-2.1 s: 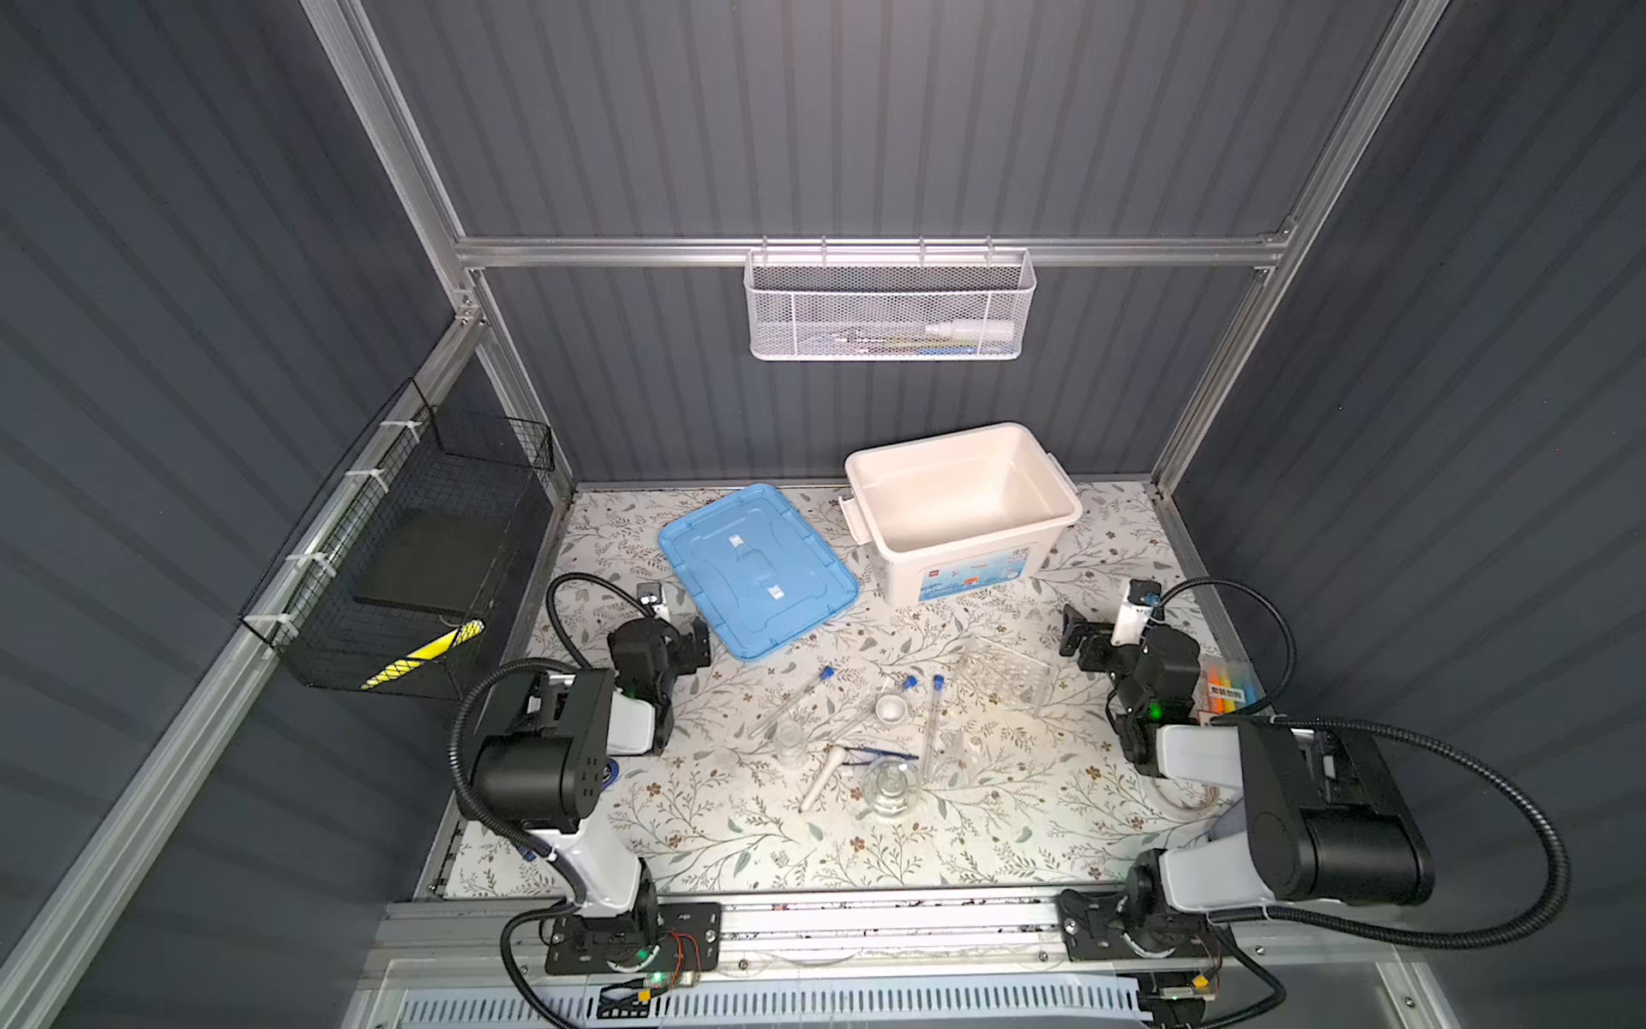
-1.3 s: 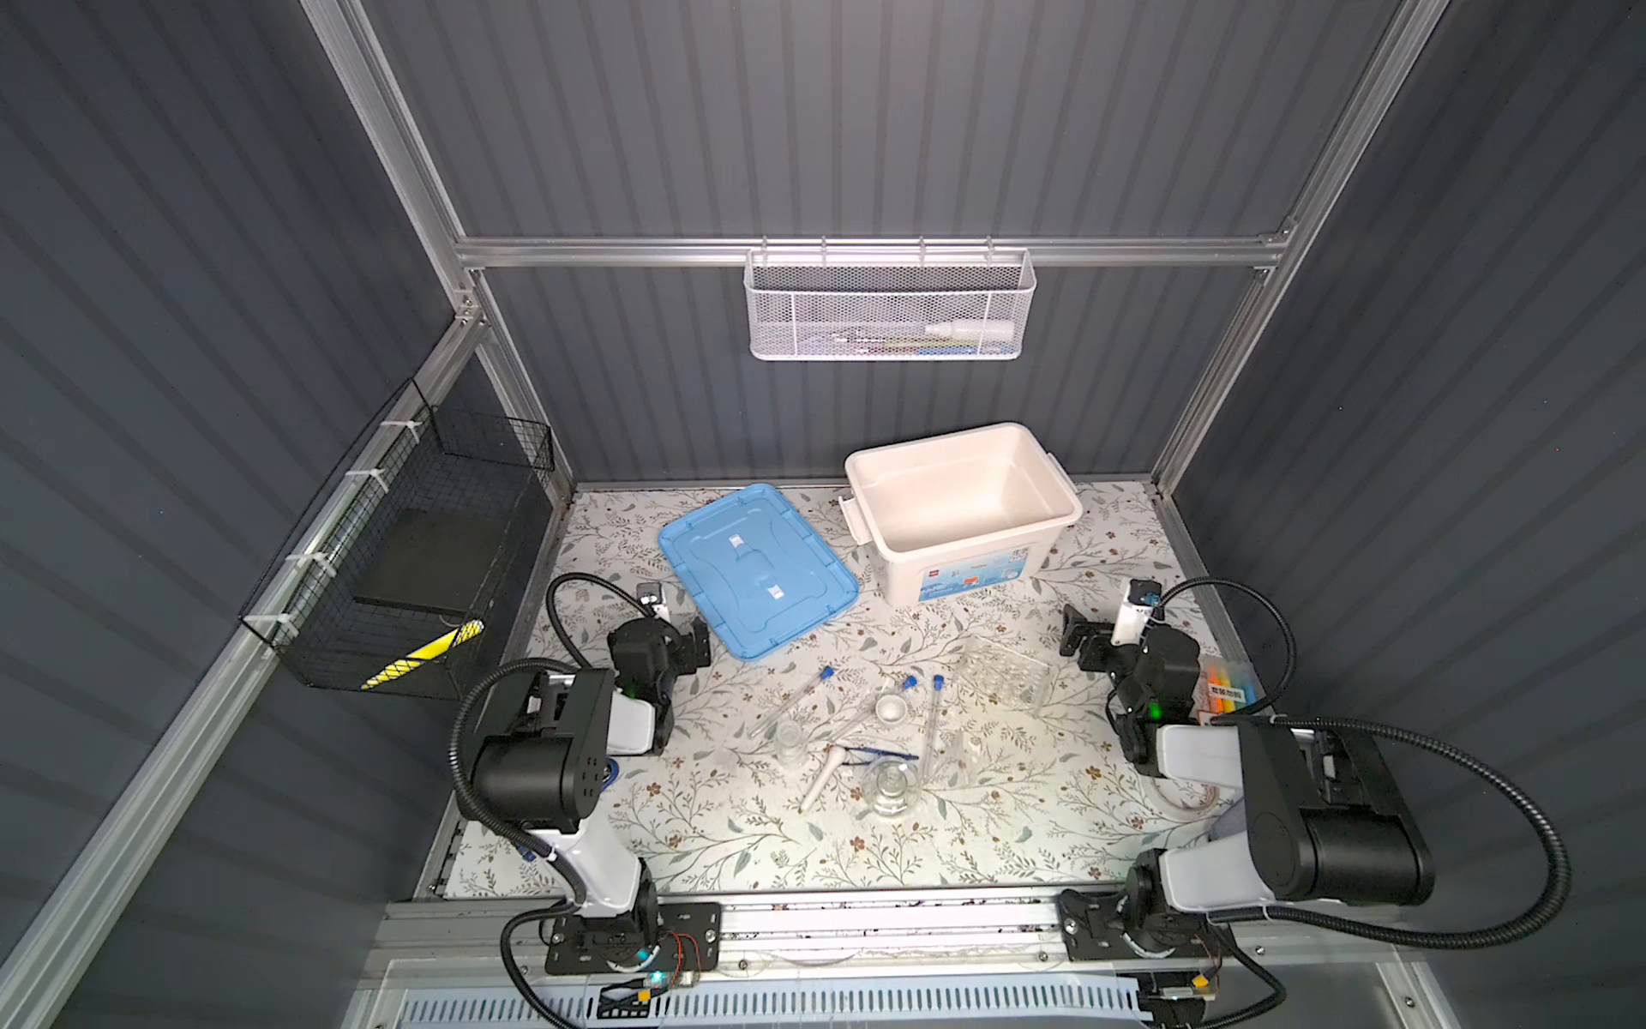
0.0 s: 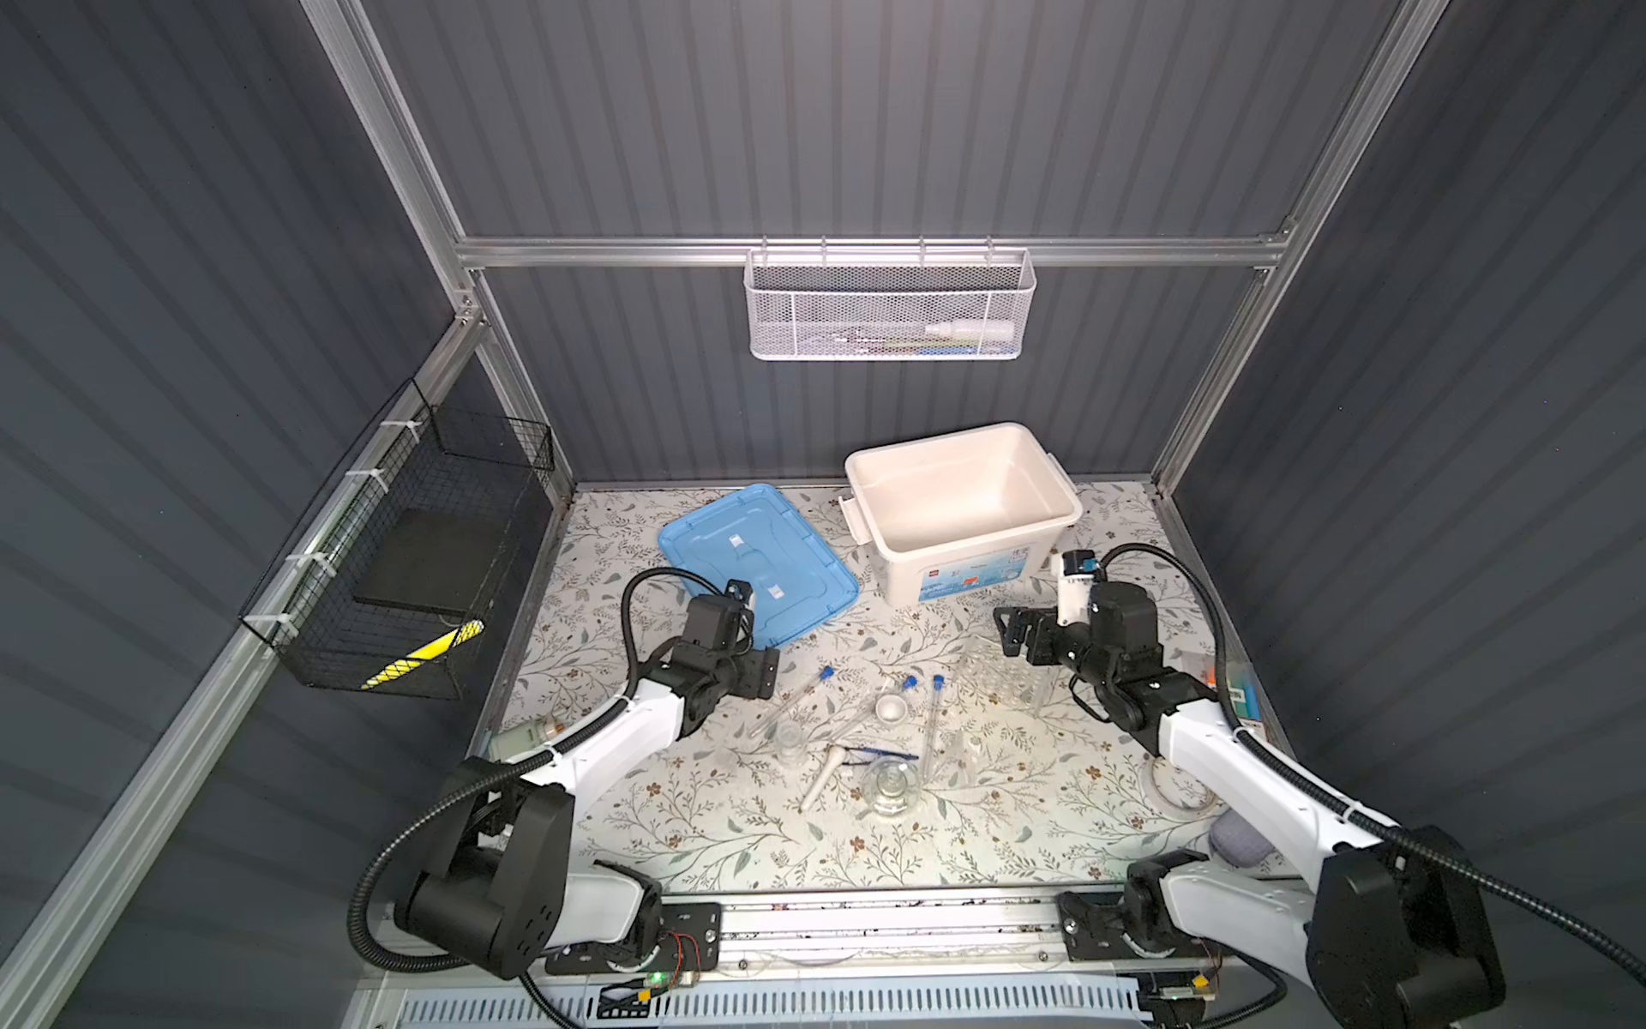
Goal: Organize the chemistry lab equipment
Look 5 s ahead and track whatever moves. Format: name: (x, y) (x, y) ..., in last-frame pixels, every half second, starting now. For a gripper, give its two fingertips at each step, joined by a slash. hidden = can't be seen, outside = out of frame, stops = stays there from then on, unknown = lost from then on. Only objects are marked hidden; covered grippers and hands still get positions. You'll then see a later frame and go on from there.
robot's left gripper: (721, 653)/(773, 664) (751, 673)/(790, 686) (767, 681)/(797, 694) (772, 688)/(797, 701) (778, 694)/(801, 706) (780, 692)/(801, 703) (777, 695)/(798, 705) (772, 696)/(790, 704) stops

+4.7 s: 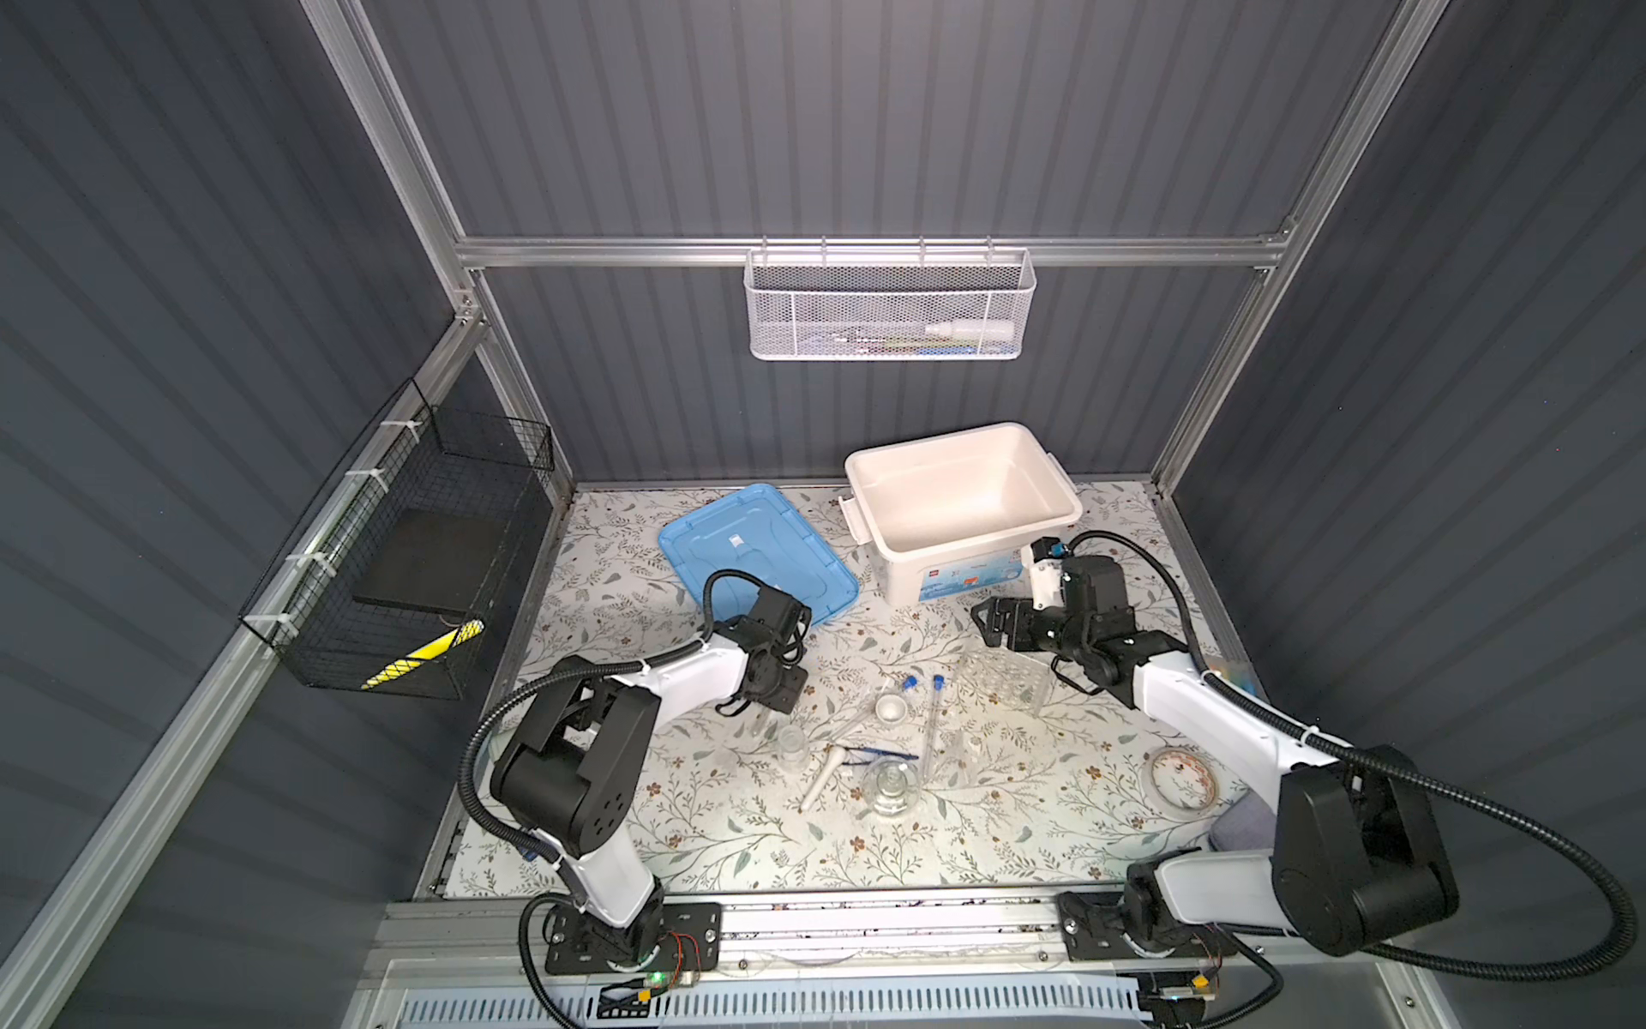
blue-capped test tube: (784, 689) (787, 684) (793, 674) (799, 663) (809, 648) (825, 637) (834, 634) stops
robot's left gripper: (778, 688)/(787, 693) (784, 686)/(791, 690) (791, 680)/(798, 683) (798, 669)/(805, 673) (810, 648)/(817, 653) (826, 642)/(832, 647) (835, 642)/(841, 649) stops
robot's right gripper: (973, 613)/(1022, 614) (968, 614)/(1014, 615) (938, 621)/(973, 627) (910, 621)/(950, 627) (899, 610)/(935, 618) (880, 607)/(907, 618) (864, 598)/(884, 608) (859, 602)/(873, 609) stops

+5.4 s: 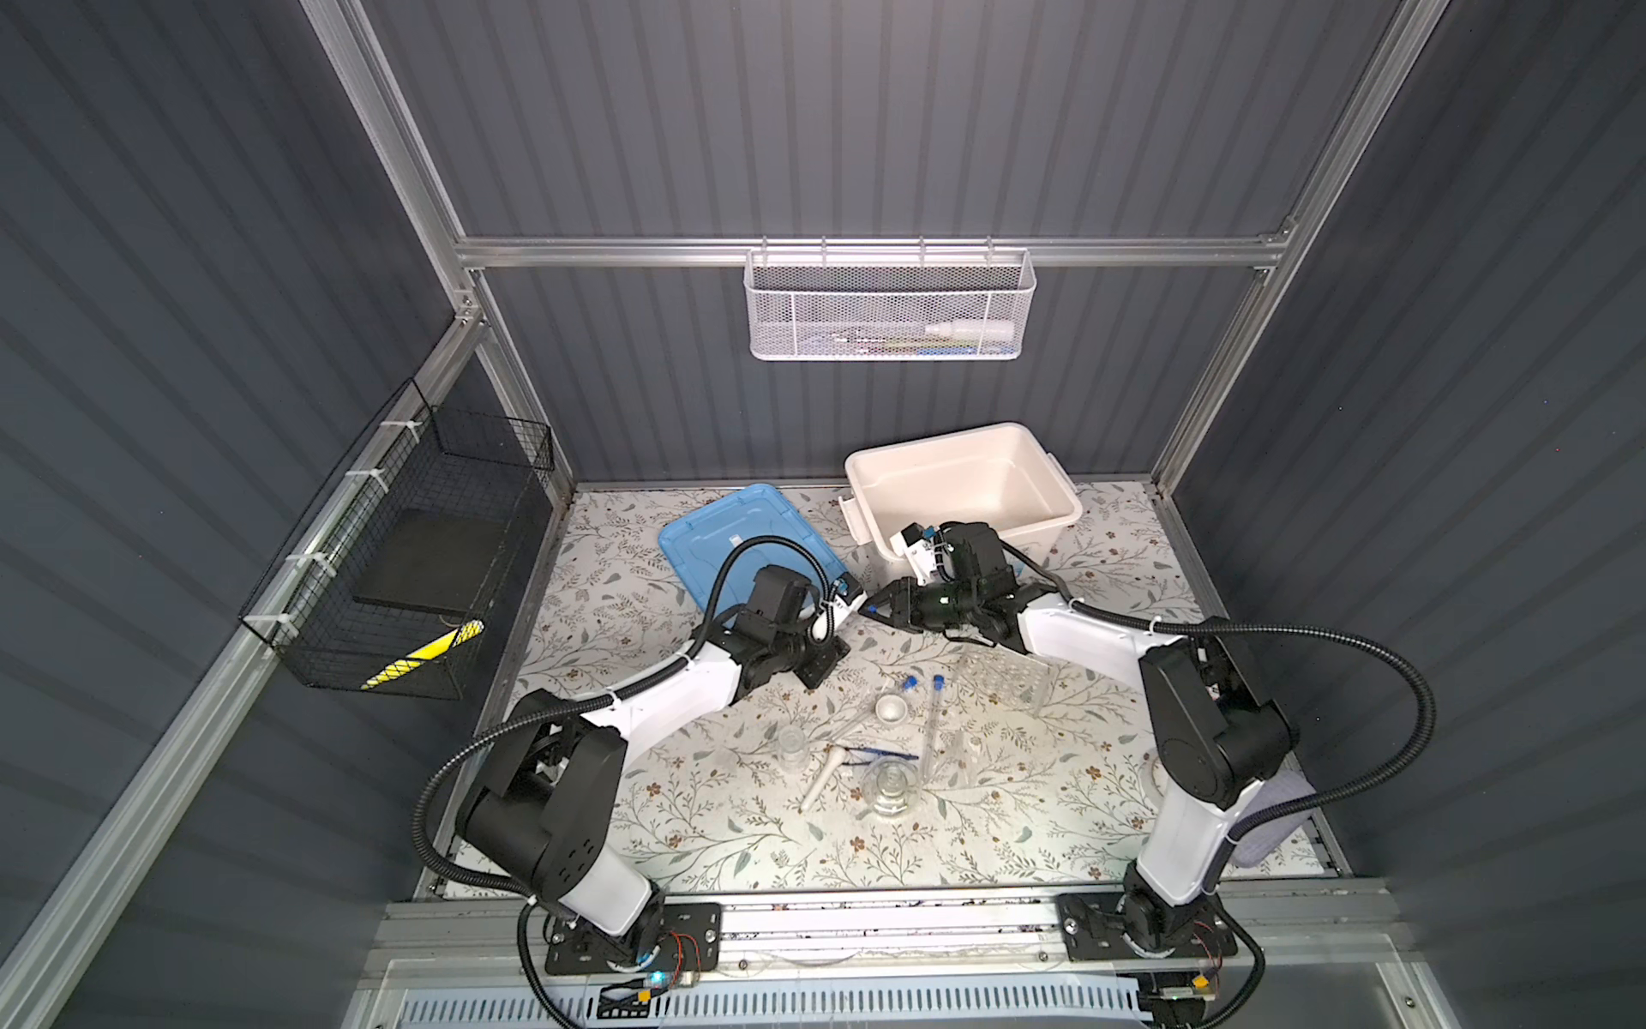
blue-capped test tube: (841, 630) (862, 637) (914, 634) (973, 627) (1016, 634) (1006, 630) (996, 633) (988, 635) stops
robot's left gripper: (835, 636)/(849, 652) (817, 625)/(843, 650) (798, 620)/(826, 641) (784, 621)/(814, 639) (782, 621)/(813, 638) (782, 622)/(812, 639) (782, 625)/(811, 642) (782, 626)/(811, 643) (783, 626)/(812, 644) (798, 638)/(826, 658) (832, 659)/(854, 683)
robot's right gripper: (860, 611)/(865, 613) (883, 620)/(889, 621) (919, 606)/(927, 606) (988, 592)/(997, 592) (1020, 598)/(1030, 599) (1010, 595)/(1020, 595) (1003, 597)/(1013, 596) (992, 602)/(1001, 599) (984, 603)/(1000, 599) (969, 603)/(1015, 594) (971, 595)/(1033, 585)

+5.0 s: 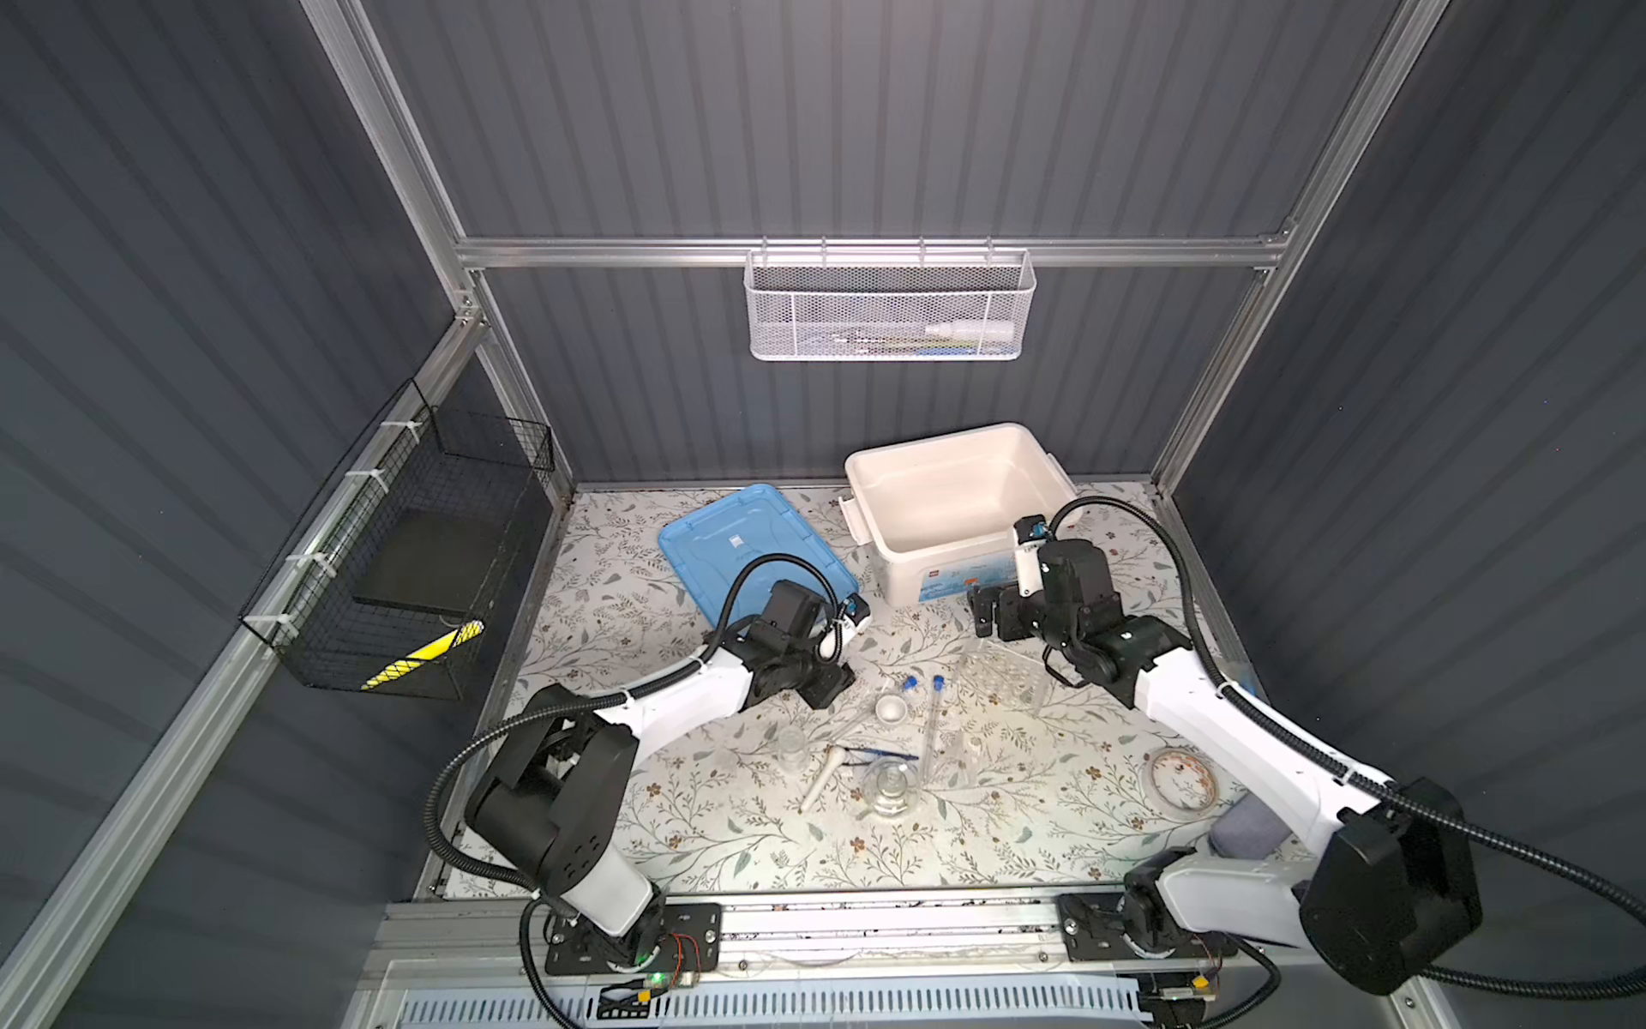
blue-capped test tube: (877, 702) (877, 702) (877, 702) (876, 701) (874, 697) (872, 695) (871, 691) (871, 672) (881, 643) (887, 628) (892, 614)
robot's left gripper: (832, 659)/(854, 682) (847, 687)/(866, 712) (858, 702)/(872, 724) (856, 696)/(868, 713) (855, 690)/(865, 702) (859, 693)/(864, 699) (860, 691)/(865, 697) (862, 674)/(867, 680) (871, 642)/(876, 648) (878, 621)/(883, 627) (887, 615)/(892, 621)
robot's right gripper: (971, 595)/(1033, 585) (982, 588)/(1045, 582) (987, 587)/(1051, 583) (989, 589)/(1053, 585) (990, 586)/(1053, 583) (991, 590)/(1053, 587) (988, 590)/(1050, 587) (975, 594)/(1033, 590) (959, 579)/(1007, 576) (939, 575)/(976, 576) (919, 581)/(946, 585)

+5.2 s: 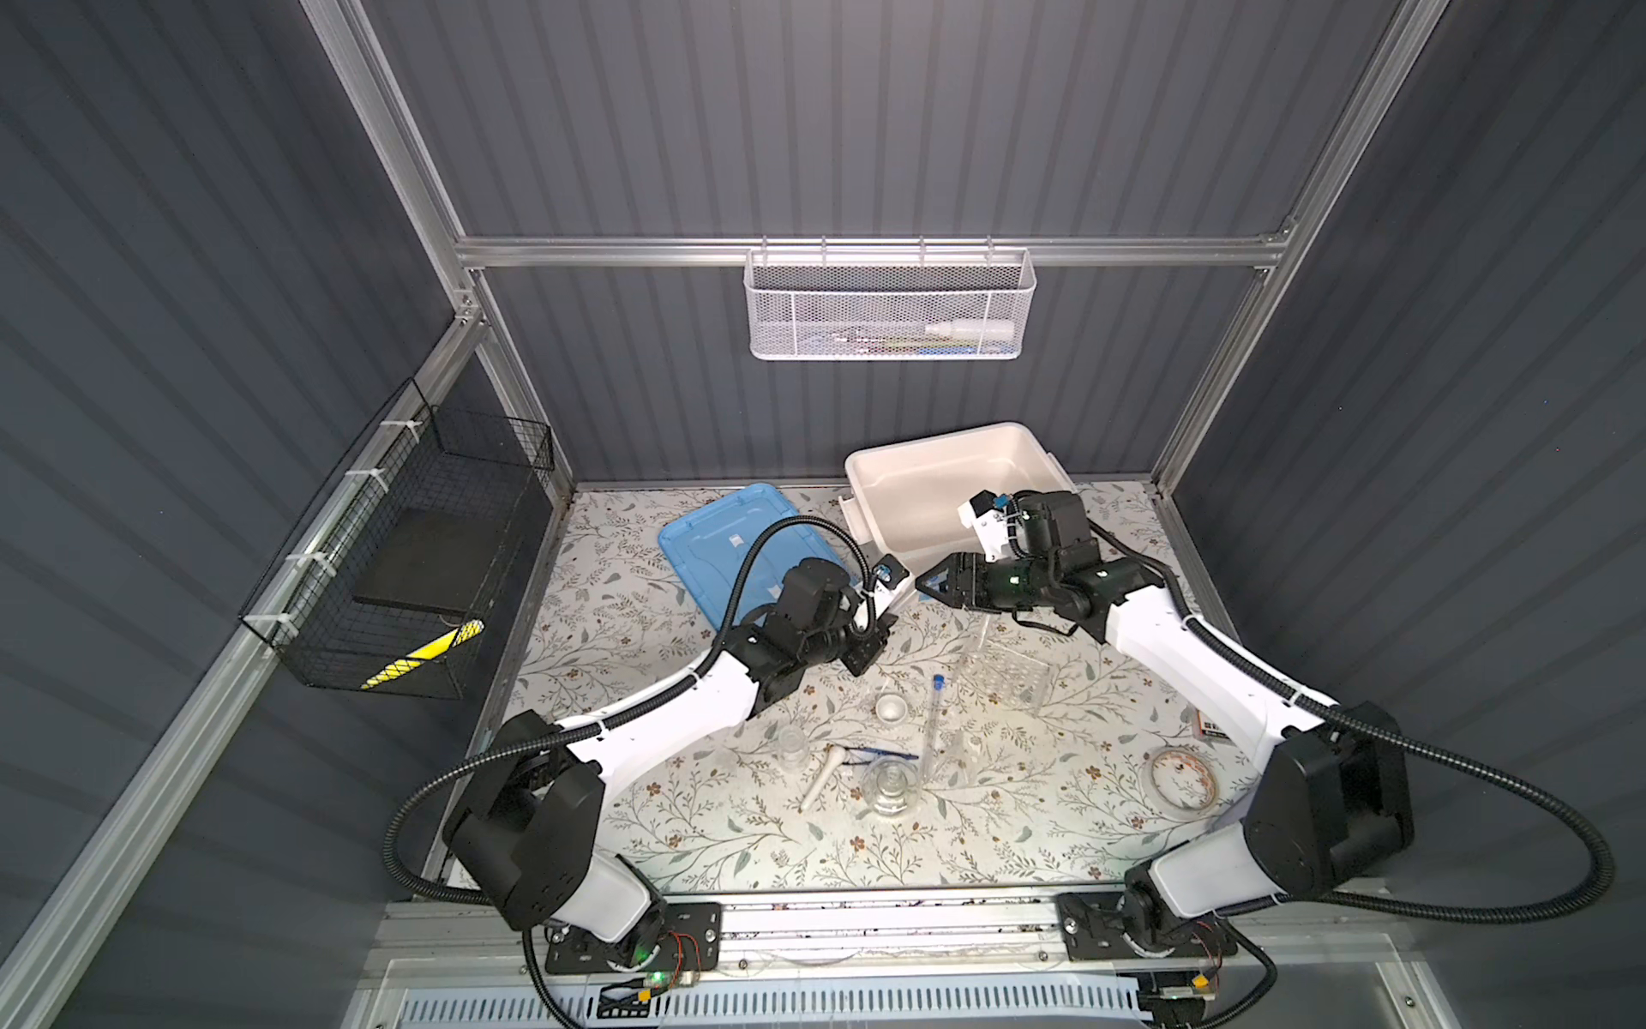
blue-capped test tube: (895, 607) (897, 607) (898, 607) (899, 603) (923, 575) (1032, 531) (1080, 584) (1040, 628) (1022, 628) stops
robot's left gripper: (890, 614)/(896, 620) (894, 615)/(899, 621) (893, 617)/(898, 624) (878, 602)/(907, 634) (842, 593)/(893, 636) (822, 594)/(876, 632) (824, 594)/(878, 632) (825, 598)/(879, 635) stops
robot's right gripper: (916, 585)/(939, 589) (914, 583)/(929, 587) (916, 584)/(925, 586) (917, 580)/(924, 582) (945, 548)/(955, 549) (1049, 505)/(1062, 506) (1082, 559)/(1096, 560) (1040, 596)/(1053, 596) (1025, 595)/(1037, 595) stops

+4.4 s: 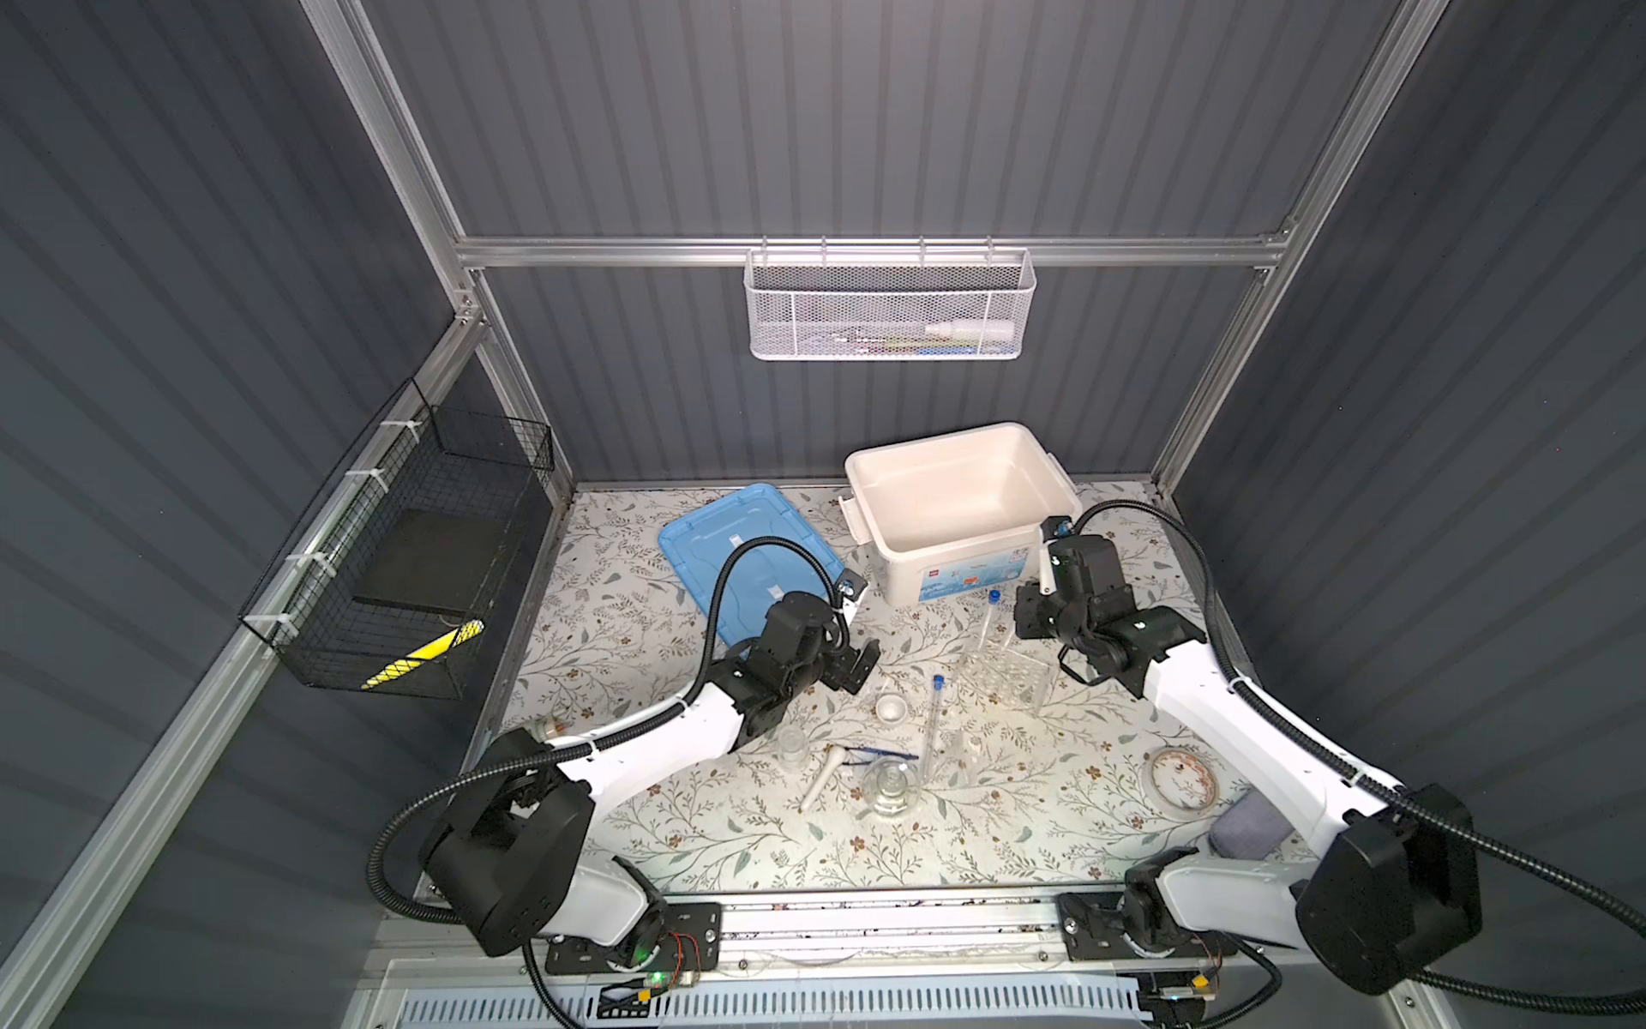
robot's left gripper: (823, 607)/(876, 644) (823, 608)/(877, 644) (824, 608)/(878, 645) (826, 609)/(879, 646) (830, 614)/(882, 651) (842, 616)/(893, 653) (853, 618)/(904, 656) (891, 638)/(936, 680) (904, 660)/(942, 696) (915, 672)/(943, 697) (924, 674)/(944, 691)
robot's right gripper: (1022, 597)/(1035, 596) (1022, 599)/(1035, 599) (1020, 605)/(1033, 605) (1015, 613)/(1032, 612) (1009, 613)/(1032, 611) (1008, 613)/(1033, 611) (1000, 610)/(1044, 608) (1001, 596)/(1066, 594) (1028, 589)/(1094, 594) stops

